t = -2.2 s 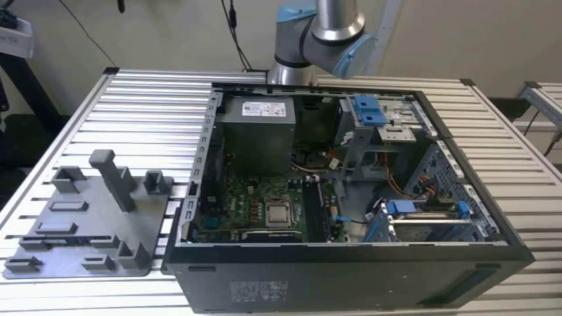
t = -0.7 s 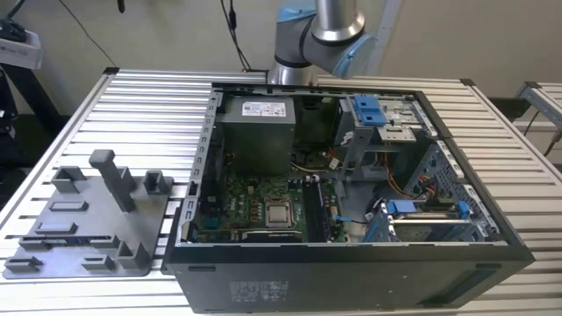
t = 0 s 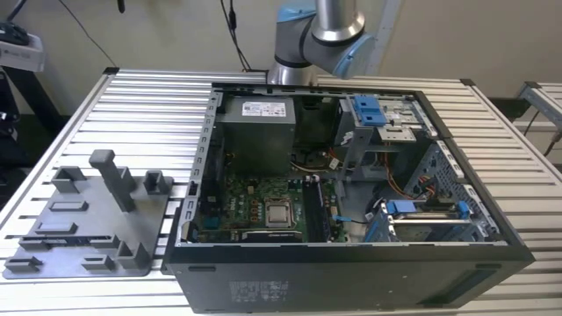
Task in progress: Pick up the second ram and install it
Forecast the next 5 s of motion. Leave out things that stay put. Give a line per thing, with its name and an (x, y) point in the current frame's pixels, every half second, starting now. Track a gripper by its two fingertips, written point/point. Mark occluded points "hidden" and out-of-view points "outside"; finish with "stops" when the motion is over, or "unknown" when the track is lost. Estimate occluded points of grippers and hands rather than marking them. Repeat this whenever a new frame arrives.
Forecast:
gripper: (13, 164)/outside (15, 166)/outside (16, 167)/(0, 192) (17, 168)/(1, 192) (19, 170)/(3, 195) (22, 174)/(7, 199) (26, 178)/(12, 202) (31, 181)/(17, 206) (33, 184)/(20, 208) (35, 187)/(23, 211) (38, 190)/(26, 214)

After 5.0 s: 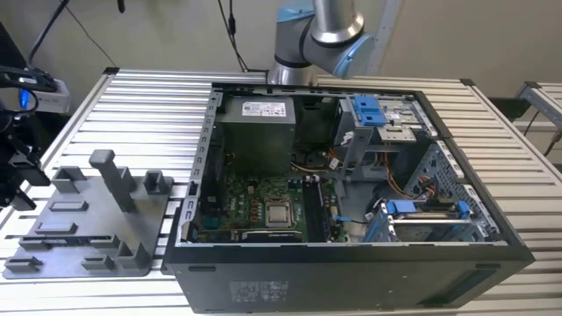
gripper: (38, 190)/(26, 214) (40, 193)/(28, 216) (42, 195)/(31, 219) (45, 198)/(34, 222) (47, 201)/(36, 224) (49, 204)/(38, 227) (51, 206)/(40, 229) (53, 209)/(43, 232) (56, 211)/(46, 234) (58, 214)/(48, 237) (60, 218)/(51, 241)

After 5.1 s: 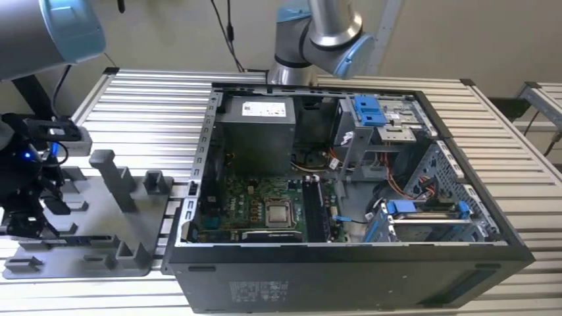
gripper: (60, 219)/(51, 242) (62, 223)/(53, 246) (64, 226)/(55, 249) (65, 228)/(56, 251) (66, 230)/(58, 252) (68, 232)/(60, 254) (69, 233)/(62, 255) (69, 233)/(61, 255) stops

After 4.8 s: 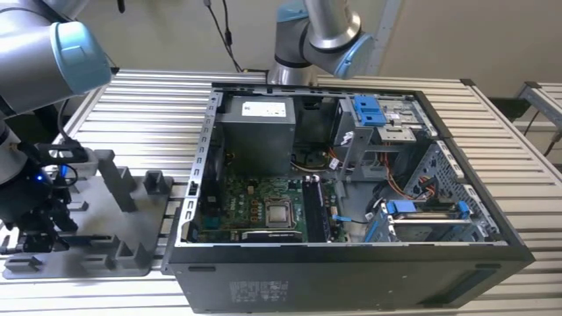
RAM stick: (68, 241) (68, 241) (68, 240) (68, 240) (68, 239) (68, 238) (68, 238) (68, 237) (66, 235) (64, 232) (62, 230)
gripper: (68, 234)/(61, 255) (66, 240)/(63, 250) (66, 241)/(64, 248) (66, 242)/(64, 247) (65, 243)/(64, 246) (65, 243)/(64, 246) (65, 243)/(64, 246) (64, 242)/(63, 245) (61, 239)/(60, 242) (58, 236)/(57, 239) (56, 234)/(55, 237)

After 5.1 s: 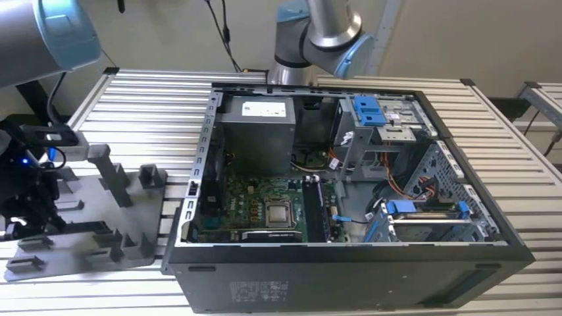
RAM stick: (61, 229) (60, 228) (58, 227) (57, 225) (53, 222) (50, 218) (48, 214) (44, 209) (42, 205) (38, 201) (36, 196)
gripper: (56, 234)/(55, 236) (54, 233)/(53, 235) (53, 231)/(52, 234) (51, 230)/(50, 232) (48, 226)/(47, 229) (44, 223)/(43, 225) (40, 219)/(39, 221) (36, 215)/(35, 217) (32, 210)/(30, 213) (27, 206)/(26, 209) (22, 201)/(21, 204)

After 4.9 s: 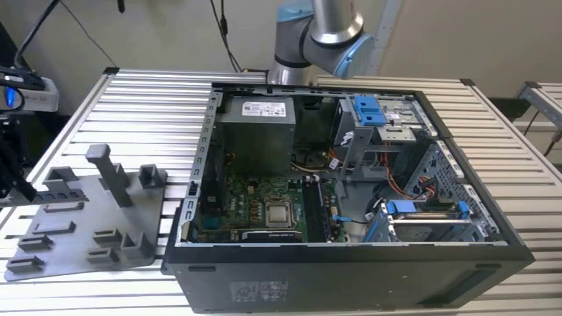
RAM stick: (37, 197) (35, 191) (33, 186) (31, 181) (29, 176) (27, 169) (24, 161) (21, 154) (22, 152) stops
gripper: (23, 202)/(22, 205) (18, 197)/(16, 199) (12, 191)/(11, 194) (8, 187)/(6, 189) (2, 181)/(1, 184) outside outside outside outside stops

